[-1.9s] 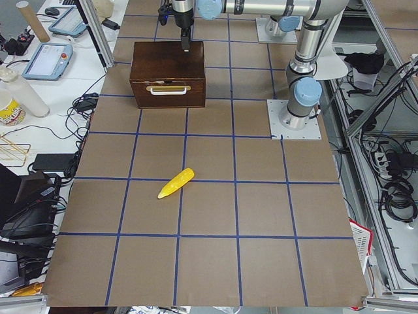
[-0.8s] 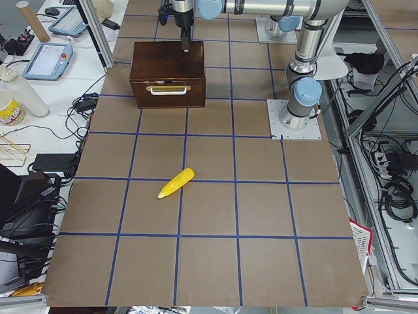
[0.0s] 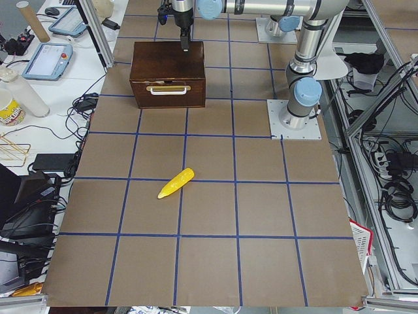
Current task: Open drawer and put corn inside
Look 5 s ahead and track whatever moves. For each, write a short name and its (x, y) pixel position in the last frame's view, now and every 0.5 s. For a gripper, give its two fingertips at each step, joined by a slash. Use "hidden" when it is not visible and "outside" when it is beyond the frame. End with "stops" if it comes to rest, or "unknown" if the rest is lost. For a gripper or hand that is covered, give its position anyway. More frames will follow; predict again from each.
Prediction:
robot's left gripper: (187, 55)/(188, 43) (185, 56)/(186, 43) (181, 66)/(181, 52) (172, 88)/(172, 71) (167, 106)/(169, 89) (165, 109)/(169, 91) (165, 108)/(169, 91) (164, 109)/(167, 91) stops

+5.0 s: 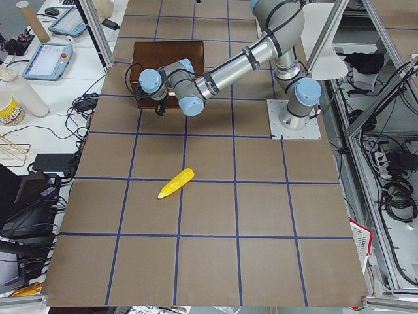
wooden drawer with white handle: (168, 89) (168, 90) (168, 90) (168, 91) (168, 92) (168, 92) (168, 94) (168, 95) (168, 97) stops
robot's left gripper: (164, 111)/(167, 94) (163, 112)/(167, 95) (162, 112)/(166, 95) (160, 112)/(165, 95) (159, 114)/(164, 97) (156, 116)/(163, 99) (155, 117)/(161, 100) (155, 120)/(162, 104) (155, 123)/(162, 107) (155, 125)/(163, 109) (155, 128)/(163, 112)

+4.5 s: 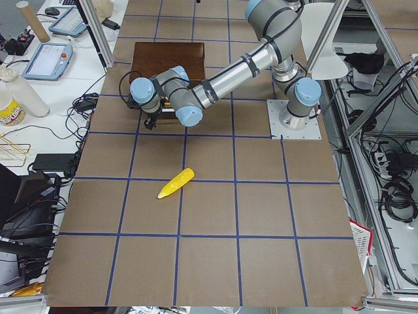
robot's left gripper: (155, 125)/(163, 109) (155, 128)/(163, 112) (154, 131)/(163, 114) (156, 128)/(163, 111) (161, 139)/(164, 120) (170, 152)/(167, 134) (180, 170)/(173, 153) (182, 180)/(174, 165) (186, 186)/(177, 171) (186, 187)/(178, 173) (184, 184)/(180, 177)

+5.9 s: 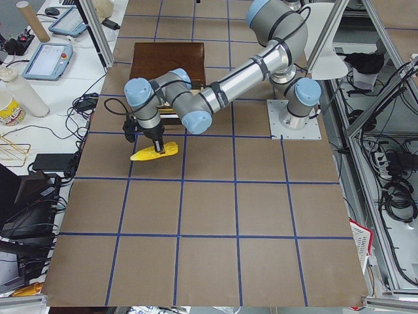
yellow corn cob: (155, 152) (150, 116) (155, 97) (160, 90) (163, 94) (163, 95) (164, 97) stops
robot's left gripper: (163, 152)/(162, 148) (155, 109)/(155, 105) (162, 92)/(162, 88) (165, 91)/(166, 88) (170, 96)/(170, 92) (169, 98)/(170, 93) (166, 100)/(169, 85) (161, 87)/(164, 71) (165, 65)/(169, 50) (178, 56)/(180, 42) (189, 55)/(191, 41)

